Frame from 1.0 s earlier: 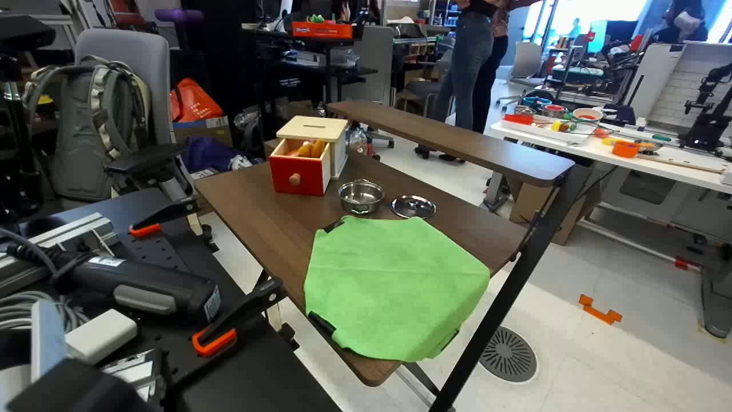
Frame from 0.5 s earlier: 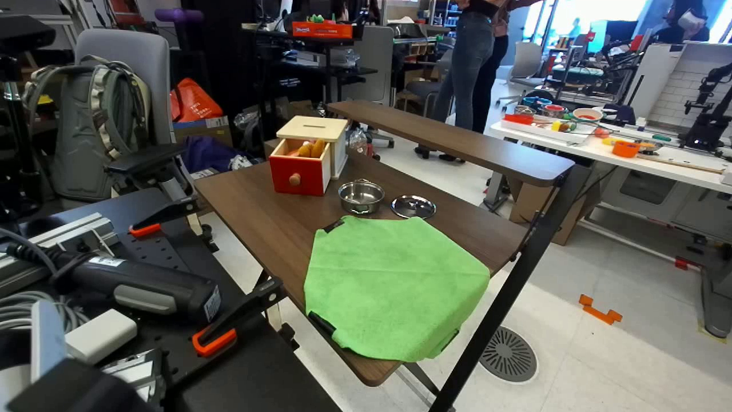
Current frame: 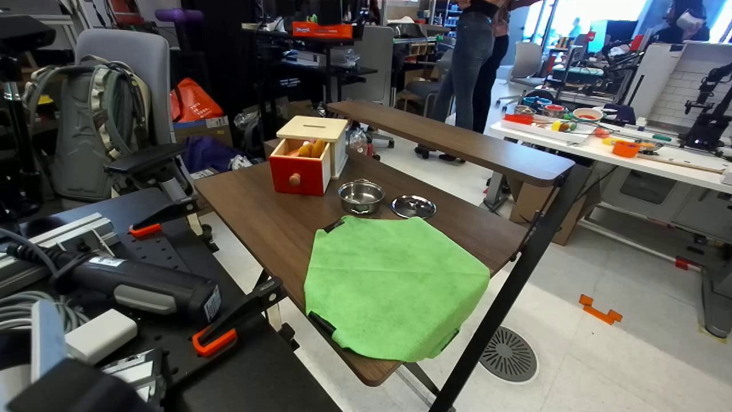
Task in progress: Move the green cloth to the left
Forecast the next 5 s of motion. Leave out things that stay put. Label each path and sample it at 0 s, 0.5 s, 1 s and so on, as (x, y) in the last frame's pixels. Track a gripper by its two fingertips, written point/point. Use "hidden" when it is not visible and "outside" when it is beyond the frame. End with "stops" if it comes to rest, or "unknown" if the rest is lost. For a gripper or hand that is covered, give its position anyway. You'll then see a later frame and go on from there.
green cloth: (392, 285) (392, 285) (392, 285) (392, 285) (392, 284) (389, 280) (372, 268) (342, 254) (316, 240) (319, 240) (321, 239)
gripper: (330, 25)/(289, 17) (364, 162)/(322, 135) (388, 244)/(349, 211) (410, 288)/(374, 252) (408, 301)/(376, 265) (398, 292)/(366, 259) (379, 279)/(349, 250) (336, 268)/(309, 243) (316, 252)/(289, 231) (318, 243)/(291, 225) (362, 197)/(332, 184)

